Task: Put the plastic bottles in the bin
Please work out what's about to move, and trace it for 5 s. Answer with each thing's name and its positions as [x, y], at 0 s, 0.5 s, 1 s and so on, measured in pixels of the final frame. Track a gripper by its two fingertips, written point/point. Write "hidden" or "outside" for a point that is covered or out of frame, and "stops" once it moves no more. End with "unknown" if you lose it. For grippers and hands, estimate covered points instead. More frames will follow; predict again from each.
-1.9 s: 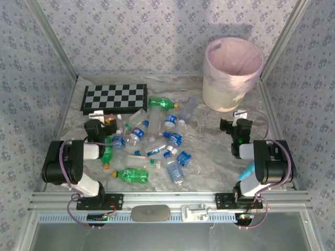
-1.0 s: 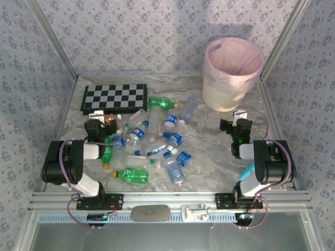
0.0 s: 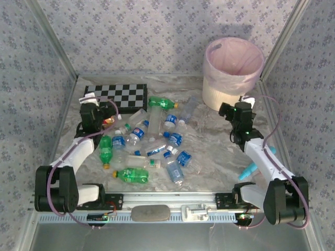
clear bottle with blue label and white cap: [187, 161] [187, 161] [187, 161] [187, 161] [187, 157] [187, 140] [195, 109] [217, 72] [229, 57] hidden hidden
robot's left gripper: [90, 105]/[108, 99] [122, 110]/[138, 105] [106, 113]/[119, 102] [106, 114]/[119, 103] [106, 115]/[119, 104] [107, 114]/[120, 103] [119, 108]/[134, 101] [128, 109]/[144, 104] [129, 111]/[145, 106] [127, 113]/[144, 109] [127, 113]/[144, 110]
robot's right gripper: [227, 102]/[245, 109] [192, 125]/[209, 128] [175, 154]/[189, 146] [178, 164]/[189, 154] [180, 163]/[188, 156] [178, 145]/[185, 139] [186, 107]/[195, 104] [211, 62]/[220, 63] [228, 44]/[238, 47] [224, 60]/[232, 63] [216, 56]/[234, 60]

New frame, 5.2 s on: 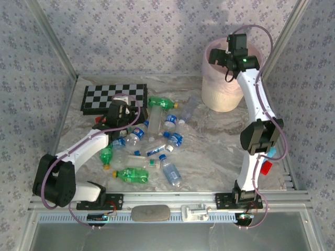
Pepsi bottle with white cap: [177, 136] [177, 136] [177, 136] [177, 136] [179, 137] [184, 137] [194, 118] [207, 91] [218, 65] hidden hidden
robot's left gripper: [127, 112]/[144, 109] [125, 109]/[142, 105] [123, 108]/[140, 102] [122, 111]/[138, 106] [119, 114]/[136, 108] [119, 114]/[136, 108] [121, 114]/[137, 107] [121, 118]/[137, 111] [117, 123]/[134, 117] [116, 124]/[133, 119] [117, 121]/[134, 116]
robot's right gripper: [214, 52]/[234, 56] [189, 74]/[210, 72] [177, 115]/[196, 118] [173, 128]/[189, 134] [173, 130]/[186, 135] [179, 131]/[188, 135] [186, 126]/[196, 127] [194, 94]/[204, 93] [212, 53]/[223, 53] [225, 40]/[235, 42] [220, 54]/[233, 58]

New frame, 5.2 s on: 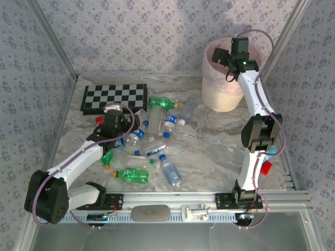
green bottle with yellow cap: [106, 151] [106, 151] [106, 151] [106, 151] [106, 151] [105, 150] [105, 140] [124, 125] [146, 120] [152, 120] [157, 116]
clear bottle with blue label and white cap: [118, 147] [118, 147] [118, 147] [119, 147] [121, 145] [124, 143] stops
robot's left gripper: [117, 120]/[134, 115] [108, 121]/[126, 115] [93, 127]/[109, 117] [92, 146]/[108, 134] [96, 152]/[110, 141] [99, 152]/[108, 145] [97, 142]/[105, 137] [126, 115]/[133, 114] [149, 116]/[157, 118] [150, 113]/[158, 115] [151, 114]/[158, 115]
robot's right gripper: [218, 51]/[236, 56] [196, 56]/[217, 58] [162, 102]/[181, 99] [164, 114]/[181, 112] [165, 113]/[184, 112] [167, 113]/[185, 112] [163, 111]/[181, 110] [160, 98]/[173, 98] [153, 98]/[162, 99] [148, 105]/[156, 105] [147, 106]/[153, 106]

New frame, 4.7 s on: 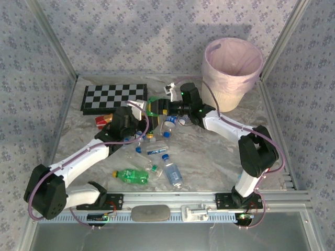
green bottle with yellow cap: [152, 120] [161, 112] [170, 104] [193, 76] [221, 55] [232, 45] [241, 37] hidden hidden hidden hidden
cream bin with pink liner: [231, 74] [231, 74] [231, 74] [231, 74] [235, 72] [237, 71] stops
robot's left gripper: [150, 113]/[158, 115] [151, 114]/[159, 115] [143, 113]/[158, 115] [108, 124]/[123, 115] [111, 129]/[124, 119] [112, 129]/[125, 119] [111, 129]/[125, 118] [113, 116]/[128, 107] [115, 106]/[130, 98] [108, 107]/[123, 98] [99, 108]/[115, 100]
robot's right gripper: [147, 106]/[155, 106] [147, 106]/[153, 106] [161, 98]/[168, 98] [182, 71]/[191, 72] [220, 37]/[231, 39] [226, 36]/[238, 39] [240, 20]/[252, 23] [230, 43]/[241, 47] [223, 41]/[242, 47] [188, 52]/[208, 50] [175, 102]/[194, 100]

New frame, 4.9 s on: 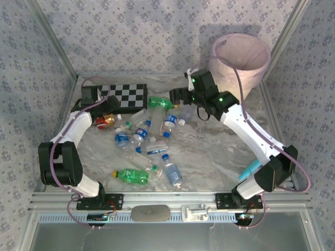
bottle with red and gold label: [107, 120] [107, 120] [107, 123] [108, 128] [110, 134] [107, 133] [100, 116] [128, 109] [149, 106] [152, 105] [152, 104]
clear bottle with blue label and white cap: [124, 143] [124, 143] [124, 143] [123, 144] [120, 147] [114, 148] stops
robot's left gripper: [99, 110]/[114, 101] [102, 112]/[119, 107] [100, 113]/[117, 110] [99, 121]/[116, 116] [99, 134]/[116, 128] [101, 135]/[112, 131] [99, 126]/[108, 122] [127, 107]/[136, 107] [146, 111]/[154, 112] [150, 107]/[159, 108] [152, 108]/[160, 109]
robot's right gripper: [173, 90]/[192, 87] [173, 119]/[191, 119] [165, 110]/[182, 110] [162, 109]/[180, 108] [162, 108]/[180, 106] [162, 108]/[180, 106] [163, 106]/[181, 105] [164, 89]/[178, 91] [154, 92]/[163, 94] [148, 97]/[155, 98] [146, 98]/[152, 99]

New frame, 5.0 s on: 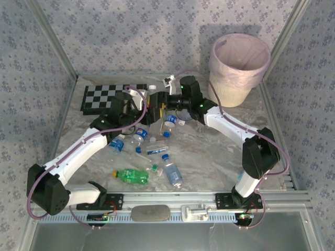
bottle with red and gold label: [152, 104] [171, 94] [208, 60] [225, 50] hidden hidden hidden hidden hidden hidden hidden
clear bottle with blue label and white cap: [114, 148] [114, 148] [114, 148] [114, 148] [114, 148] [114, 148] [114, 148] [114, 148] [114, 148] [113, 147] [113, 130]
robot's left gripper: [152, 108]/[160, 109] [142, 105]/[158, 106] [123, 107]/[141, 103] [122, 111]/[140, 106] [118, 111]/[136, 107] [106, 112]/[124, 106] [101, 136]/[120, 129] [102, 154]/[119, 146] [107, 158]/[122, 152] [110, 156]/[121, 152] [109, 147]/[119, 143]
robot's right gripper: [146, 98]/[152, 99] [165, 88]/[171, 89] [199, 51]/[210, 52] [224, 42]/[237, 43] [224, 47]/[242, 47] [220, 44]/[242, 46] [179, 76]/[199, 74] [166, 93]/[184, 93] stops

